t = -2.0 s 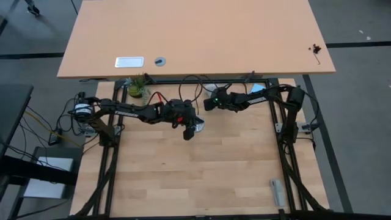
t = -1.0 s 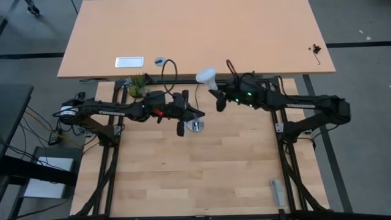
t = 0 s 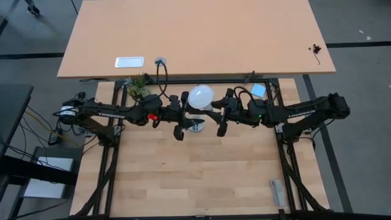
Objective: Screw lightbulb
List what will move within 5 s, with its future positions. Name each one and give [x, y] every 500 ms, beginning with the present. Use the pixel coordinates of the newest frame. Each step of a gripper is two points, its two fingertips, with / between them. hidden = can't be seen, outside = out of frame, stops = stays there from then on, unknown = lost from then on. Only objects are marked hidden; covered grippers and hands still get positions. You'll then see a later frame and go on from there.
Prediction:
white lightbulb: [201, 98] [206, 104] [201, 108] [195, 111] [195, 109] [197, 111] [201, 115] [198, 114] stops
robot's right gripper: [203, 111]/[205, 105] [207, 115]/[209, 108] [206, 119]/[207, 112] [197, 122]/[198, 115] [202, 119]/[204, 109] [216, 112]/[219, 103] [210, 108]/[210, 107] [205, 107]/[205, 107] [193, 107]/[193, 107] [189, 108]/[189, 108] [194, 108]/[194, 108]

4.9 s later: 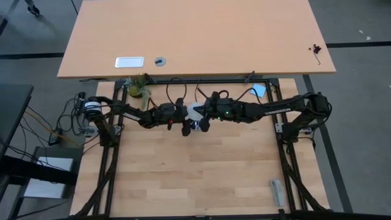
robot's left gripper: [198, 112]/[199, 118] [198, 112]/[199, 118] [197, 112]/[199, 118] [196, 112]/[198, 118] [194, 112]/[195, 118] [190, 113]/[192, 119] [189, 113]/[191, 119] [192, 112]/[194, 118] [191, 110]/[193, 116] [187, 113]/[189, 119] [189, 117]/[190, 120]

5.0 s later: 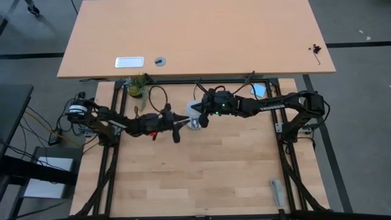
robot's left gripper: [189, 117]/[190, 120] [188, 113]/[188, 113] [186, 106]/[186, 106] [189, 124]/[189, 124] [192, 115]/[192, 115] [189, 110]/[189, 110] [192, 118]/[192, 118] [192, 115]/[192, 115] [190, 110]/[190, 110] stops

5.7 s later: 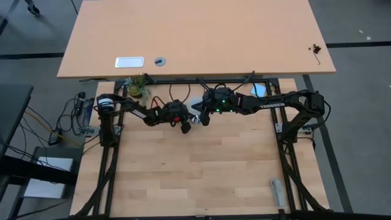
robot's left gripper: [194, 117]/[194, 117] [195, 124]/[195, 124] [196, 124]/[196, 124] [196, 124]/[196, 124] [196, 124]/[196, 124] [194, 123]/[194, 123] [197, 129]/[197, 130] [199, 124]/[199, 125] [199, 122]/[199, 122] [199, 124]/[199, 124] [197, 121]/[197, 121]
robot's right gripper: [192, 109]/[193, 108] [195, 114]/[195, 113] [194, 113]/[194, 112] [193, 112]/[194, 111] [194, 110]/[194, 108] [201, 100]/[201, 99] [203, 98]/[203, 97] [202, 100]/[203, 100] stops

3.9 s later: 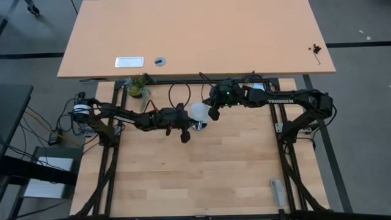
robot's left gripper: [199, 122]/[199, 122] [199, 124]/[199, 124] [197, 121]/[197, 121] [196, 120]/[196, 120] [194, 116]/[195, 116] [192, 113]/[192, 114] [190, 113]/[190, 113] [194, 121]/[194, 121] [196, 120]/[196, 121] [197, 121]/[197, 121] [198, 117]/[198, 117]

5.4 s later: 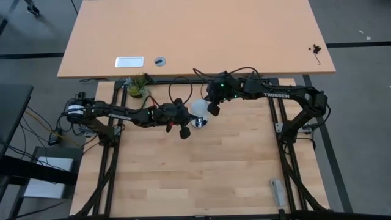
robot's left gripper: [197, 116]/[197, 116] [194, 113]/[195, 114] [191, 113]/[191, 113] [196, 119]/[196, 119] [195, 114]/[195, 115] [193, 110]/[193, 110] [191, 109]/[191, 109] [194, 115]/[194, 115] [200, 120]/[200, 120] [200, 116]/[200, 116] [198, 113]/[198, 113]
robot's right gripper: [204, 101]/[204, 100] [208, 106]/[208, 106] [208, 96]/[208, 96] [201, 98]/[201, 98] [204, 100]/[204, 100] [210, 106]/[210, 105] [212, 102]/[212, 102] [207, 92]/[207, 92] [203, 96]/[203, 96] [203, 97]/[203, 97] [206, 100]/[206, 100]

